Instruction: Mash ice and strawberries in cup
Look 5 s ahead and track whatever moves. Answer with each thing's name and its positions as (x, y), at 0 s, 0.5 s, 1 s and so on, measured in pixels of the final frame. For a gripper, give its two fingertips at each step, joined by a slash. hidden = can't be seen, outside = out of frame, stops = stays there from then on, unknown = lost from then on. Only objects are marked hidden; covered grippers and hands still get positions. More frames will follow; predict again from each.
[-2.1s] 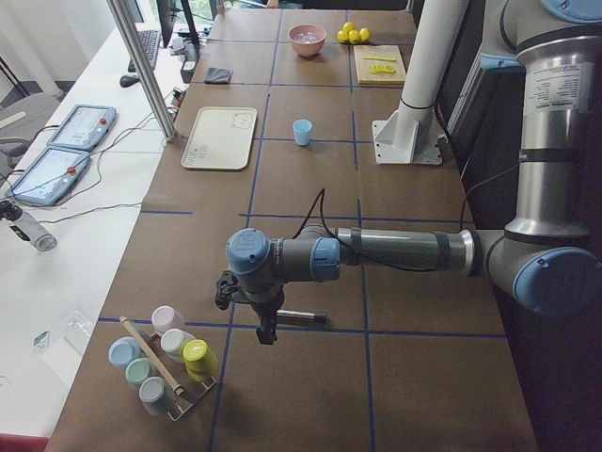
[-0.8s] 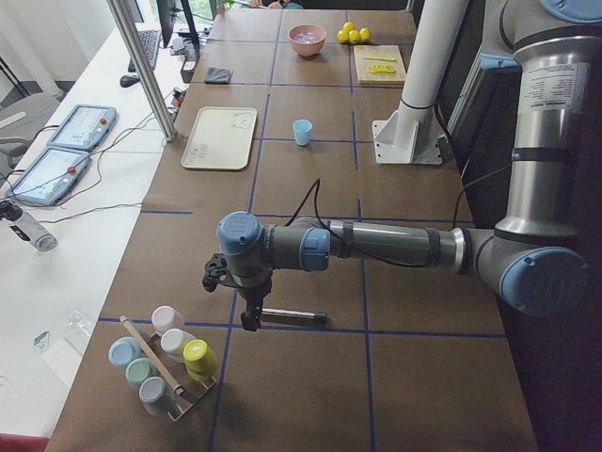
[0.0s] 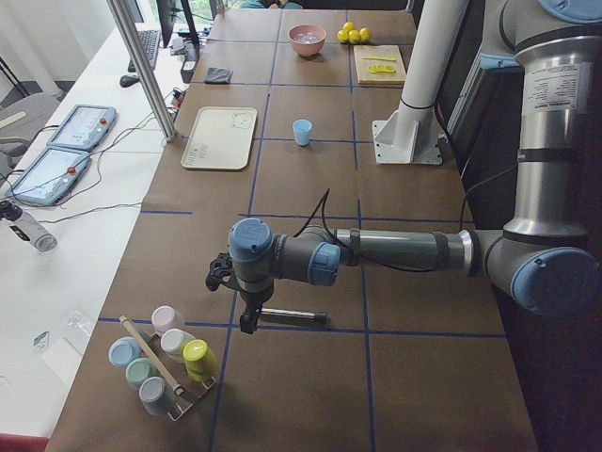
robot's right gripper: (313, 3)/outside (312, 4)/outside (312, 5)/outside (312, 5)/outside (312, 5)/outside (313, 6)/outside (318, 7)/(315, 0) (319, 7)/(317, 1) (309, 12)/(307, 5) (299, 24)/(297, 15) (297, 32)/(296, 23)

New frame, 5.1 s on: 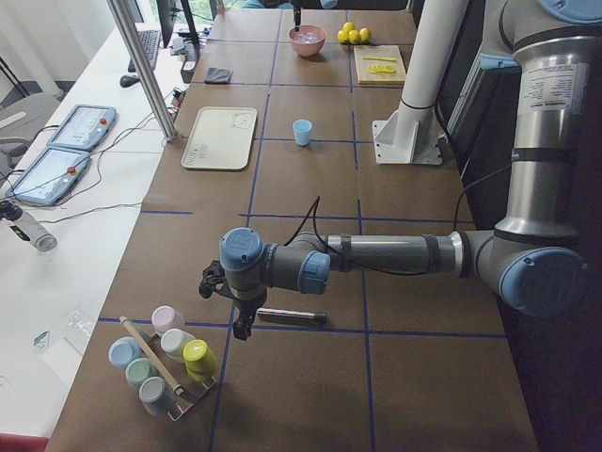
clear ice cube: (304, 38) (304, 38) (304, 38) (304, 37) (302, 37) (301, 36) (295, 31) (287, 26) (284, 31) (289, 60) (295, 90)
robot's right gripper: (298, 33)/(296, 25) (304, 38)/(303, 30) (305, 41)/(304, 33) (305, 42)/(304, 34) (303, 42)/(302, 36) (303, 41)/(303, 39) (299, 34)/(299, 32) (288, 29)/(288, 27) (284, 39)/(284, 37) (288, 63)/(289, 61) (296, 96)/(297, 93)

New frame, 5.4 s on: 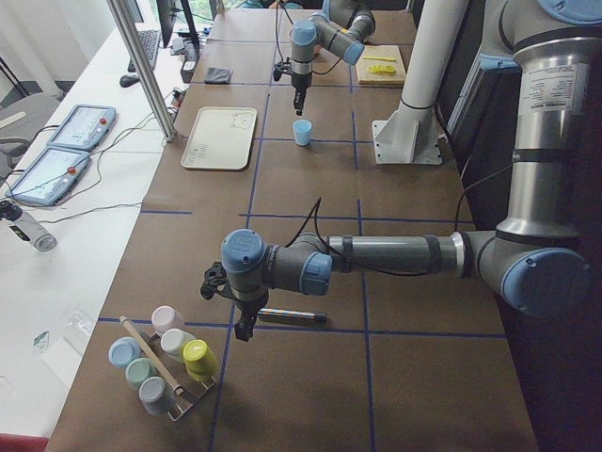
robot's right gripper: (299, 114)/(300, 111) (302, 122)/(303, 119) (303, 125)/(305, 120) (299, 123)/(303, 110) (293, 91)/(295, 80) (298, 55)/(294, 45) (310, 30)/(301, 22) (312, 32)/(302, 25) (314, 36)/(304, 29) (316, 39)/(306, 33) (314, 43)/(305, 36)

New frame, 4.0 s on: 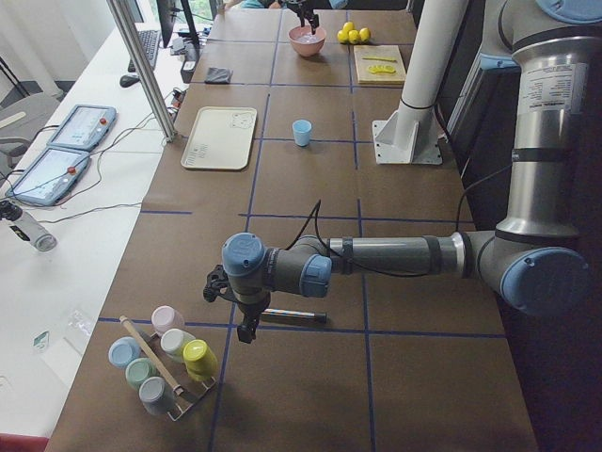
clear ice cube: (309, 39) (309, 39) (309, 39) (308, 38) (308, 37) (302, 36) (293, 34) (293, 59) (294, 86) (296, 107) (301, 117)
robot's right gripper: (314, 36)/(304, 29) (316, 40)/(306, 33) (314, 43)/(305, 36) (314, 43)/(305, 38) (310, 42)/(308, 41) (308, 35)/(306, 34) (296, 35)/(295, 33) (290, 57)/(290, 54) (293, 89)/(294, 86) (298, 112)/(299, 109) (303, 122)/(304, 119)

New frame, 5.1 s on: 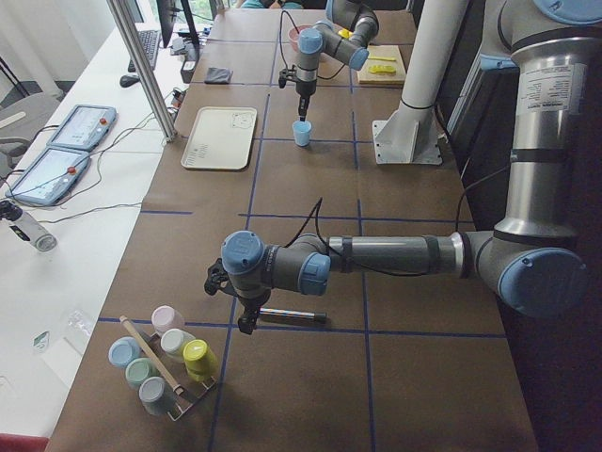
robot's right gripper: (303, 123)/(304, 119) (303, 125)/(306, 113) (291, 116)/(295, 104) (275, 81)/(276, 70) (282, 39)/(277, 30) (302, 22)/(295, 16) (306, 33)/(300, 26) (313, 39)/(306, 31) (315, 40)/(308, 33) stops

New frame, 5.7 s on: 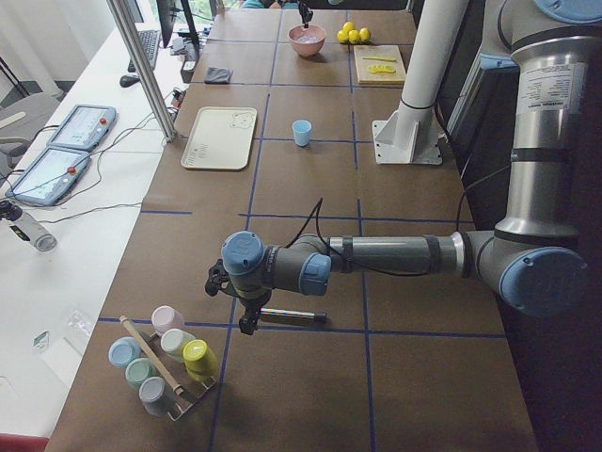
clear ice cube: (306, 26) (303, 54) (301, 82) (298, 110) (300, 119) (303, 127) hidden hidden hidden hidden hidden
robot's left gripper: (254, 328)/(267, 297) (254, 327)/(267, 296) (253, 327)/(266, 296) (253, 327)/(265, 296) (253, 327)/(265, 296) (253, 327)/(266, 296) (253, 328)/(266, 297) (253, 328)/(266, 297) (252, 327)/(265, 296) (251, 324)/(264, 293) (246, 315)/(261, 285)
robot's right gripper: (309, 32)/(307, 30) (299, 32)/(298, 30) (295, 67)/(295, 64) (297, 108)/(297, 105) (305, 127)/(306, 124) (304, 130)/(306, 126) (303, 132)/(307, 119) (302, 130)/(306, 117) (288, 94)/(291, 82) (281, 41)/(279, 30) (295, 10)/(289, 2)

